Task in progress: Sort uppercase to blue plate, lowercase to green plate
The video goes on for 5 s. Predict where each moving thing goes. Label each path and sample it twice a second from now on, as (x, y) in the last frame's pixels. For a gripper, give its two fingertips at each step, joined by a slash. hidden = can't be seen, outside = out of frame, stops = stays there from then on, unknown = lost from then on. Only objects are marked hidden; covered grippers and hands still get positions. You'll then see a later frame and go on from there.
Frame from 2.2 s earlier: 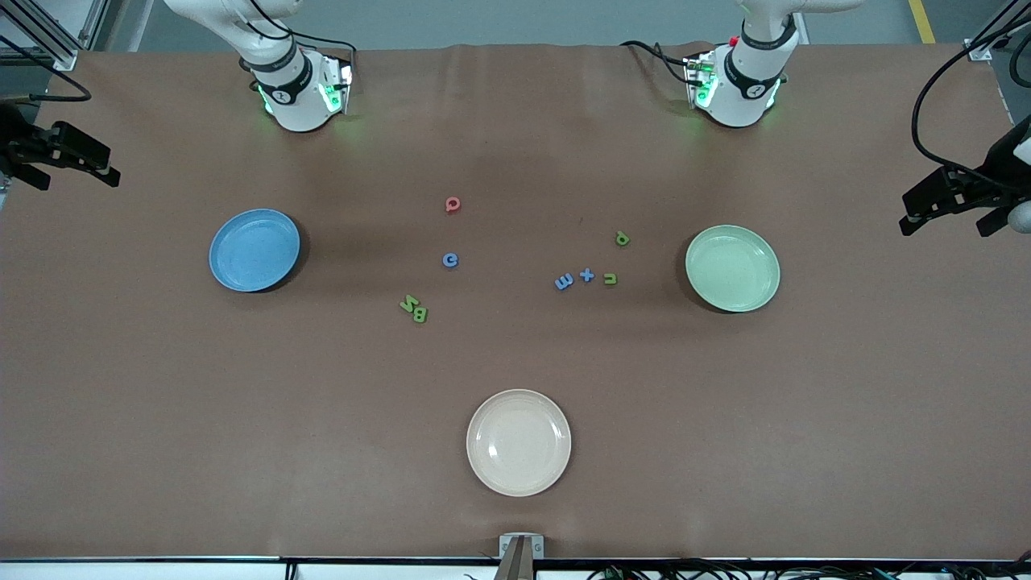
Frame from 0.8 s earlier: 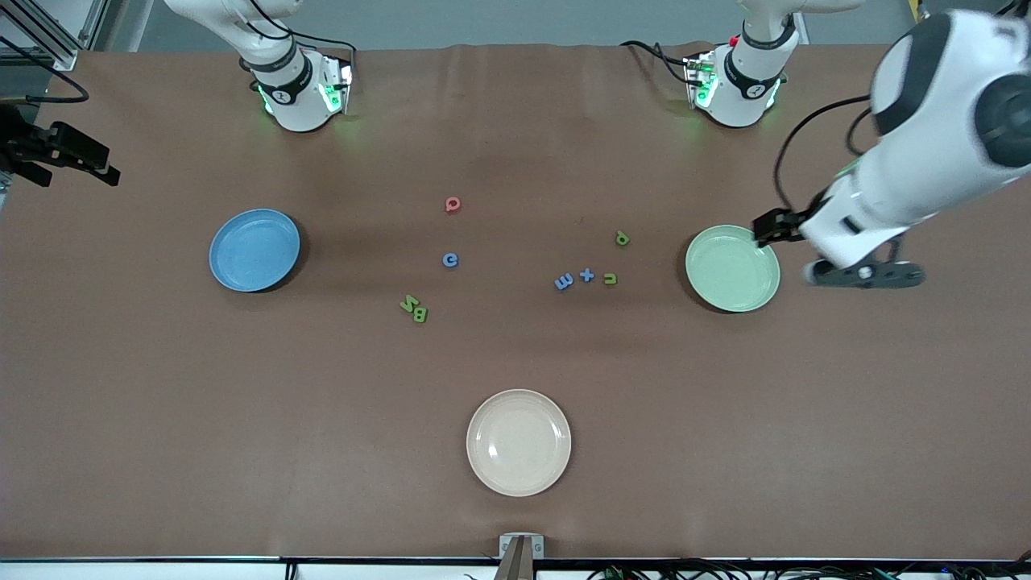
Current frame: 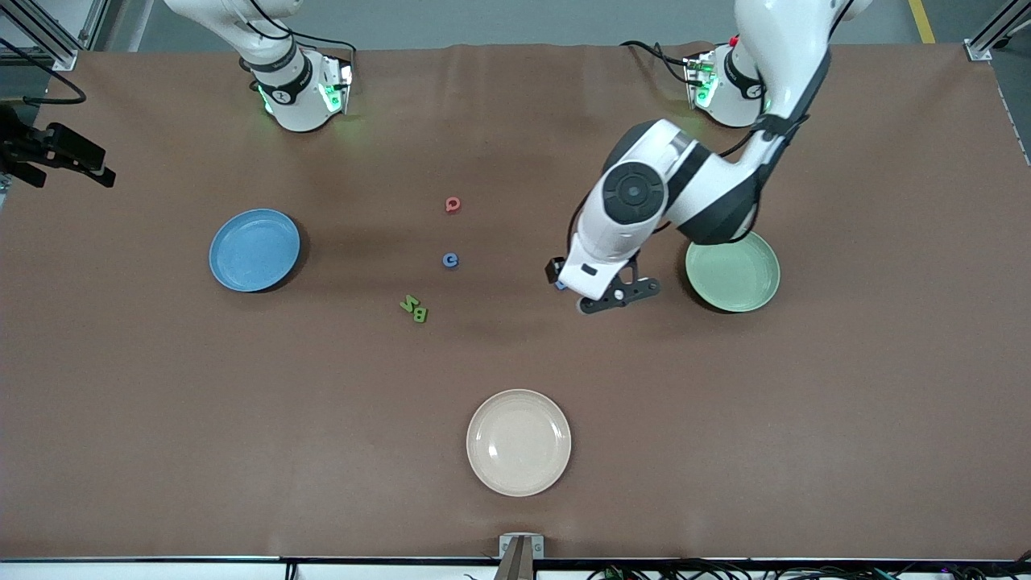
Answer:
robot's left gripper: (561, 279)/(606, 266) (543, 291)/(579, 267) (542, 295)/(575, 273) (545, 297)/(574, 278) (549, 293)/(575, 276) (553, 291)/(567, 282) (558, 297)/(572, 288) (612, 286)/(628, 278) (684, 275)/(702, 271) (697, 270)/(715, 268) (703, 268)/(721, 267)
robot's right gripper: (48, 182)/(112, 182) (65, 202)/(126, 201) (89, 247)/(148, 248) (119, 260)/(176, 263) (237, 284)/(287, 289) (302, 301)/(348, 307) (346, 295)/(391, 300) (380, 297)/(424, 301) (402, 305)/(438, 309) (408, 315)/(440, 320) (410, 321)/(440, 325)

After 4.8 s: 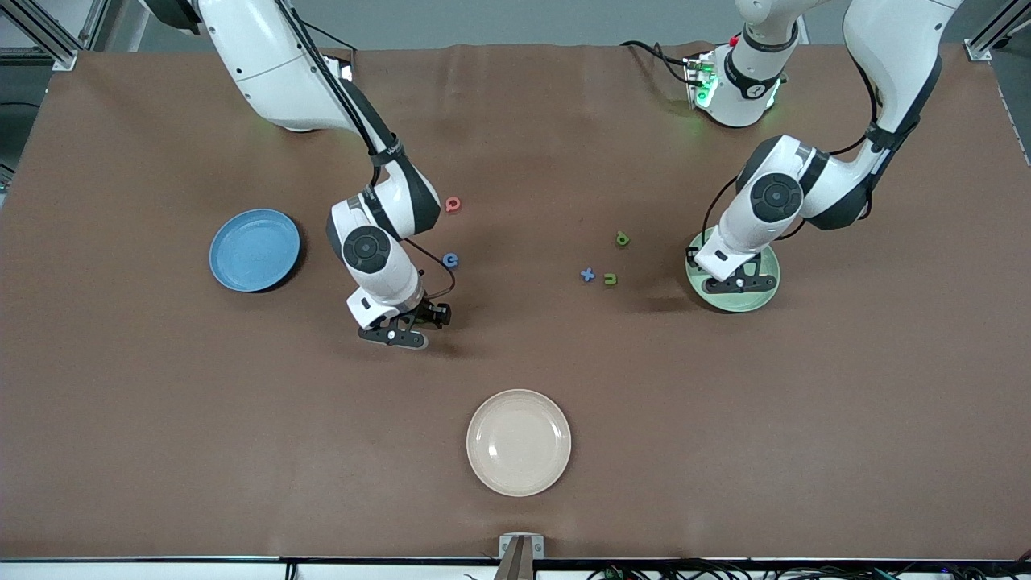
green letter B: hidden hidden hidden hidden hidden (416, 314) (386, 309) (322, 300) (268, 271) (268, 251) (271, 250)
robot's left gripper: (701, 268)/(719, 267) (701, 265)/(719, 264) (690, 263)/(727, 262) (651, 277)/(691, 266) (588, 280)/(623, 261) (568, 281)/(602, 263) (574, 283)/(601, 268) (578, 282)/(590, 274) (587, 283)/(597, 278) (633, 273)/(644, 268) (704, 267)/(716, 264)
robot's right gripper: (410, 320)/(440, 324) (411, 322)/(439, 326) (410, 321)/(437, 326) (411, 321)/(437, 324) (412, 313)/(436, 317) (417, 312)/(431, 314) (383, 303)/(399, 305) (314, 295)/(329, 295) (261, 272)/(276, 270) (261, 249)/(275, 247) (254, 247)/(272, 244)

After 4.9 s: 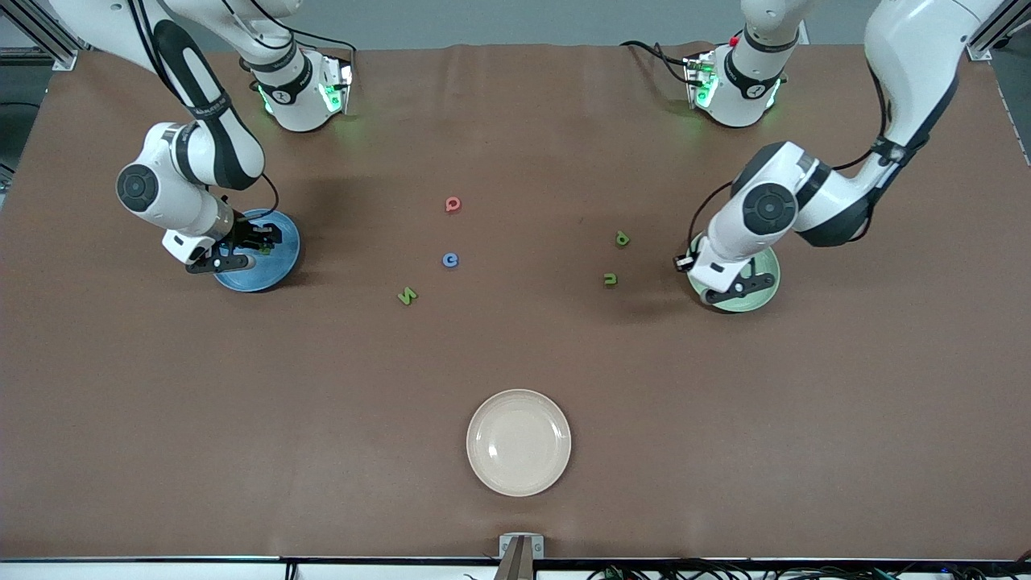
robot's left gripper: (690, 268)/(702, 265) (717, 261)/(729, 258) (720, 251)/(731, 249) (718, 250)/(733, 248) (701, 254)/(735, 248) (655, 258)/(693, 243) (614, 251)/(648, 231) (604, 251)/(637, 231) (601, 251)/(632, 232) (608, 252)/(633, 237) (611, 251)/(628, 240)
robot's right gripper: (259, 246)/(273, 244) (235, 246)/(273, 241) (262, 244)/(302, 246) (306, 243)/(345, 256) (338, 254)/(374, 272) (346, 267)/(375, 294) (377, 276)/(403, 304) (393, 277)/(419, 304) (397, 281)/(425, 304) stops

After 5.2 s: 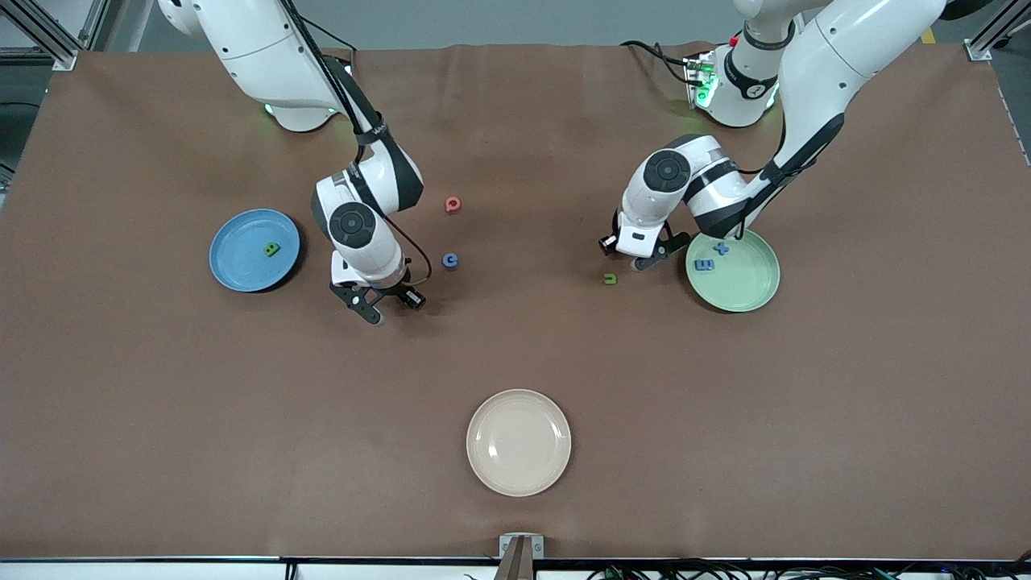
robot's left gripper: (614, 250)/(626, 243) (630, 259)/(639, 253) (684, 265)/(695, 260) (728, 267)/(740, 263) (741, 270)/(752, 267) (734, 272)/(758, 266) (694, 274)/(734, 264) (622, 278)/(662, 266) (594, 281)/(631, 272) (596, 285)/(624, 279) (597, 283)/(618, 278)
robot's right gripper: (399, 292)/(415, 304) (400, 293)/(411, 302) (346, 284)/(359, 293) (280, 268)/(294, 274) (251, 247)/(266, 251) (230, 243)/(244, 246) (223, 239)/(252, 246) (253, 236)/(288, 250) (360, 224)/(390, 248) (421, 224)/(441, 254) (434, 234)/(455, 265)

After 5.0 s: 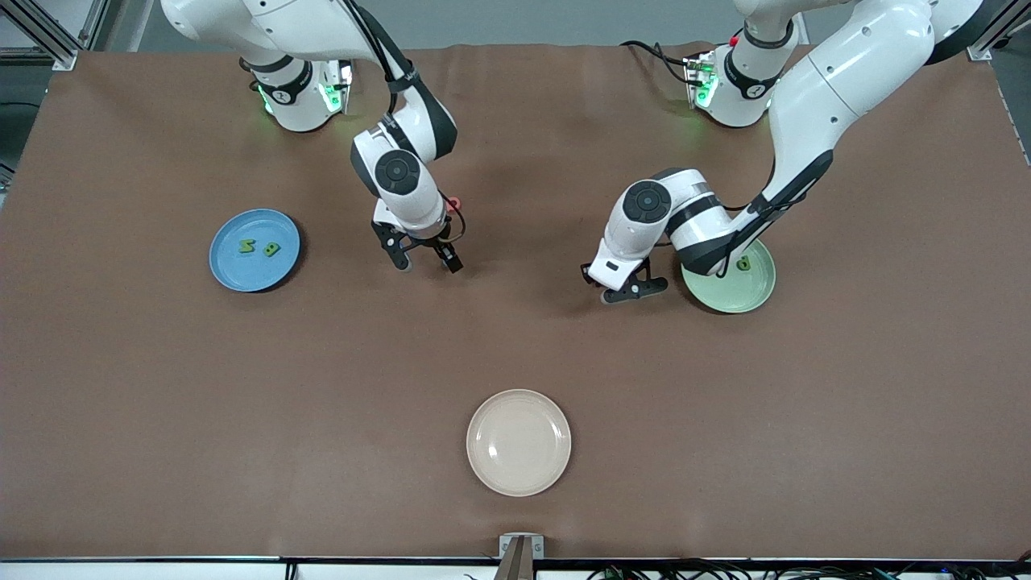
robot's left gripper: (597, 283)/(617, 279) (605, 288)/(617, 285) (650, 298)/(663, 295) (701, 292)/(713, 289) (718, 288)/(731, 286) (720, 287)/(732, 285) (714, 287)/(739, 285) (711, 296)/(752, 291) (713, 301)/(755, 295) (712, 293)/(754, 291) (738, 281)/(781, 283)
robot's right gripper: (435, 234)/(455, 265) (441, 243)/(459, 272) (445, 250)/(457, 271) (447, 255)/(454, 267) (416, 254)/(425, 266) (353, 249)/(364, 260) (307, 242)/(320, 251) (265, 247)/(279, 255) (258, 249)/(271, 256) (249, 244)/(277, 258) (265, 239)/(298, 260)

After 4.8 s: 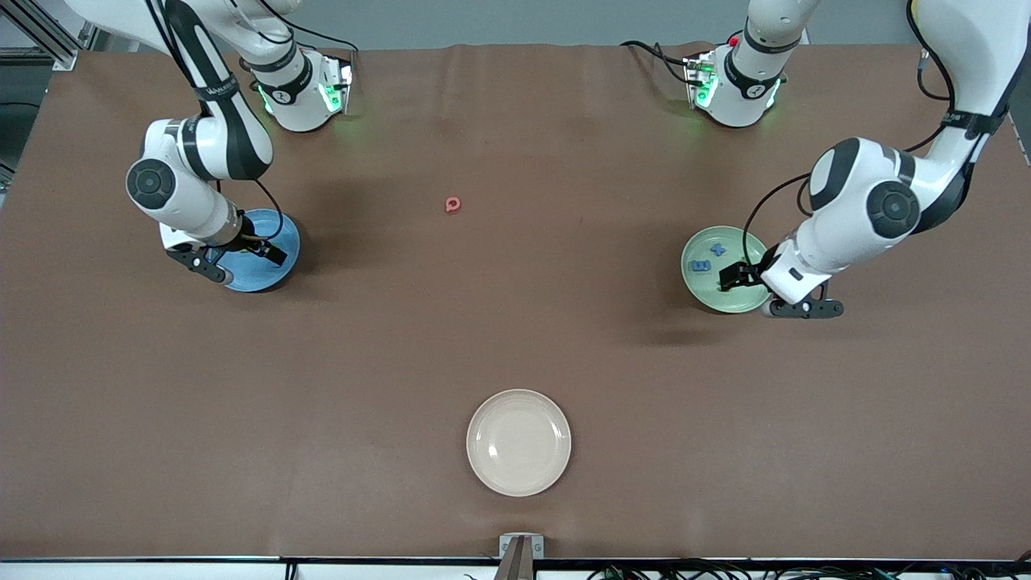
red letter Q: (453, 205) (453, 205) hidden hidden (453, 205) (453, 205) (453, 205) hidden hidden hidden (387, 226)
robot's left gripper: (725, 288)/(768, 289) (769, 274)/(813, 275) (846, 276)/(899, 274) (908, 254)/(970, 250) (925, 238)/(991, 235) (906, 239)/(972, 238) (906, 241)/(972, 239) (909, 241)/(975, 238) (911, 238)/(977, 235) (914, 227)/(981, 224) (895, 225)/(962, 224)
robot's right gripper: (246, 241)/(281, 260) (322, 229)/(351, 254) (394, 219)/(426, 237) (421, 213)/(454, 226) (425, 201)/(458, 213) (437, 193)/(468, 206) (440, 198)/(469, 210) (443, 199)/(468, 209) (450, 201)/(464, 206) (447, 202)/(461, 208) (408, 220)/(422, 226)

